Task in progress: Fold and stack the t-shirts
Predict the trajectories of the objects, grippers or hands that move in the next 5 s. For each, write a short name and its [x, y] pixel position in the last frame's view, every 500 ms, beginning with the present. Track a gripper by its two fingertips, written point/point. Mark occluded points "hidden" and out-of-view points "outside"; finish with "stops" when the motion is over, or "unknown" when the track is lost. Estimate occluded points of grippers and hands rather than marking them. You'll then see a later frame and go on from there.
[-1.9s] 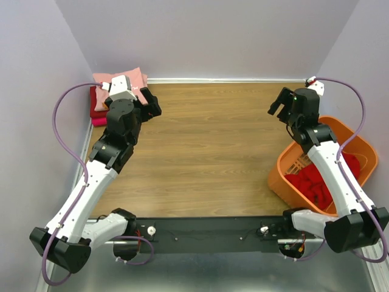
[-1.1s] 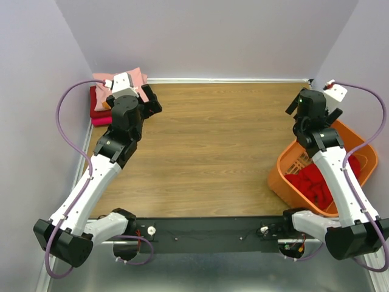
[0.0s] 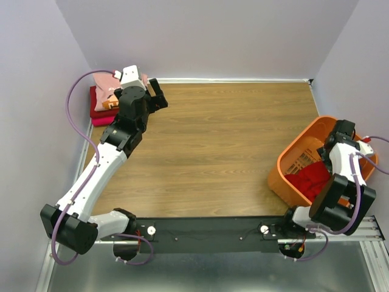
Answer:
red t-shirt: [322, 181] [322, 181] [333, 143] [302, 82] [208, 66] [202, 114] [199, 134] [199, 134] [199, 134] [201, 132] [205, 126]
robot's left gripper: [139, 98]/[162, 91] [139, 103]/[161, 96] [138, 107]/[160, 99] [137, 109]/[159, 102] [132, 110]/[154, 101] [134, 123]/[156, 116] [144, 145]/[164, 141] [151, 150]/[168, 147] [163, 143]/[164, 143] [156, 120]/[156, 120] [141, 109]/[141, 109]
robot's right gripper: [326, 160]/[336, 179] [330, 167]/[330, 167] [362, 122]/[362, 122] [329, 31]/[329, 31] [227, 37]/[227, 37] [229, 94]/[246, 102] [208, 138]/[226, 140] [210, 153]/[227, 154] [223, 153]/[223, 153] [234, 133]/[234, 133] [264, 105]/[264, 105]

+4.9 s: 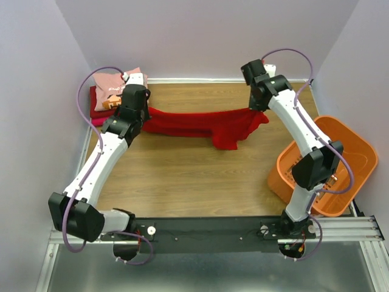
robot's left gripper: [141, 111]/[141, 111] [141, 111]/[158, 110] [142, 137]/[157, 135] [145, 136]/[159, 134] [144, 135]/[158, 133] [141, 135]/[155, 133] [133, 134]/[147, 131] [133, 128]/[145, 125] [142, 124]/[150, 123] [146, 130]/[153, 128] [145, 131]/[152, 130]
robot's right gripper: [260, 108]/[260, 108] [246, 100]/[264, 102] [241, 124]/[256, 127] [236, 137]/[250, 140] [233, 145]/[245, 148] [237, 148]/[239, 148] [238, 142]/[238, 142] stops

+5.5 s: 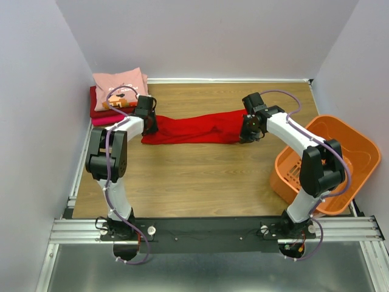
red t-shirt: [201, 127] [201, 127] [201, 127] [201, 128] [199, 132] [198, 135] [198, 135] [198, 135] [198, 135] [198, 135] [195, 133]
robot's left gripper: [148, 131]/[155, 129] [148, 130]/[154, 129] [150, 128]/[153, 128] [150, 128]/[150, 128] [145, 134]/[145, 134] [139, 140]/[144, 139] [140, 142]/[145, 140] [140, 147]/[145, 146] [142, 147]/[143, 147] [142, 140]/[142, 140] [136, 120]/[136, 120]
robot's right gripper: [241, 142]/[241, 142] [241, 142]/[241, 142] [241, 143]/[241, 143] [241, 142]/[241, 142] [242, 143]/[242, 143] [242, 144]/[242, 144] [242, 145]/[242, 145] [242, 145]/[242, 145] [242, 145]/[242, 145] [242, 145]/[242, 145] [243, 133]/[243, 133]

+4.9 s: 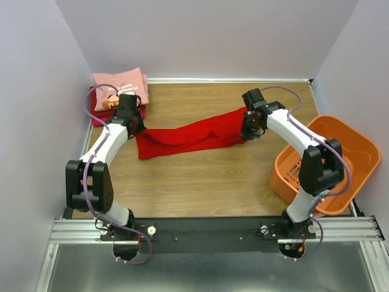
red t-shirt: [197, 135] [190, 129] [194, 101] [196, 81] [195, 107] [199, 95] [197, 79] [196, 107] [198, 131] [199, 136] [200, 134]
robot's left gripper: [140, 129]/[140, 129] [121, 99]/[121, 99] [106, 53]/[106, 53] [71, 38]/[71, 38] [91, 36]/[91, 36] [112, 39]/[112, 39] [93, 48]/[93, 48] [66, 57]/[66, 57] [116, 75]/[116, 75] [115, 68]/[133, 60] [108, 100]/[128, 91]
robot's right gripper: [242, 140]/[242, 140] [250, 103]/[250, 103] [278, 47]/[278, 47] [324, 20]/[324, 20] [303, 27]/[303, 27] [283, 29]/[283, 29] [294, 20]/[294, 20] [313, 5]/[313, 5] [259, 42]/[259, 42] [230, 73]/[248, 77] [233, 72]/[252, 76]

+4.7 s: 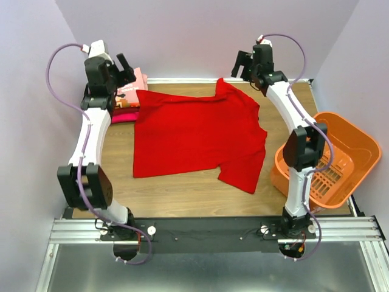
robot's left gripper: [112, 77]/[132, 69] [109, 124]/[128, 113] [125, 158]/[142, 145] [129, 175]/[142, 158] [133, 179]/[143, 165] [136, 181]/[142, 172] [140, 177]/[140, 177] [135, 172]/[135, 172] [131, 170]/[131, 170] [127, 163]/[127, 163] [127, 160]/[127, 160]
robot's right gripper: [233, 71]/[252, 75] [227, 81]/[246, 85] [207, 118]/[226, 119] [211, 125]/[230, 127] [212, 125]/[231, 127] [214, 128]/[233, 130] [214, 128]/[233, 130] [215, 129]/[234, 131] [219, 145]/[238, 147] [228, 172]/[247, 176] [238, 188]/[257, 194]

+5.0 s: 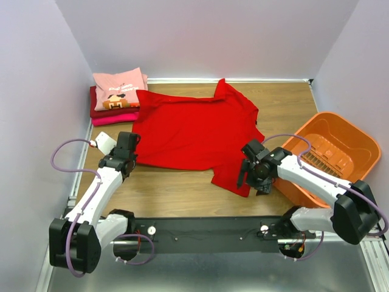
red t-shirt: [198, 135] [198, 135] [198, 135] [198, 137] [197, 142] [196, 146] [195, 145] [196, 139] [195, 134] stops
robot's left gripper: [127, 160]/[127, 160] [127, 160]/[127, 160] [127, 160]/[127, 160] [125, 160]/[125, 160] [124, 164]/[124, 164] [118, 164]/[118, 164] [123, 158]/[123, 158] [128, 149]/[128, 149] [125, 139]/[125, 139] [128, 131]/[128, 131] [124, 135]/[136, 127]
robot's right gripper: [238, 188]/[257, 194] [243, 192]/[253, 196] [245, 193]/[246, 193] [247, 195]/[247, 195] [248, 201]/[248, 201] [249, 201]/[249, 201] [240, 177]/[240, 177] [238, 150]/[238, 150] [242, 133]/[242, 133] [243, 128]/[243, 128] [236, 124]/[250, 126]

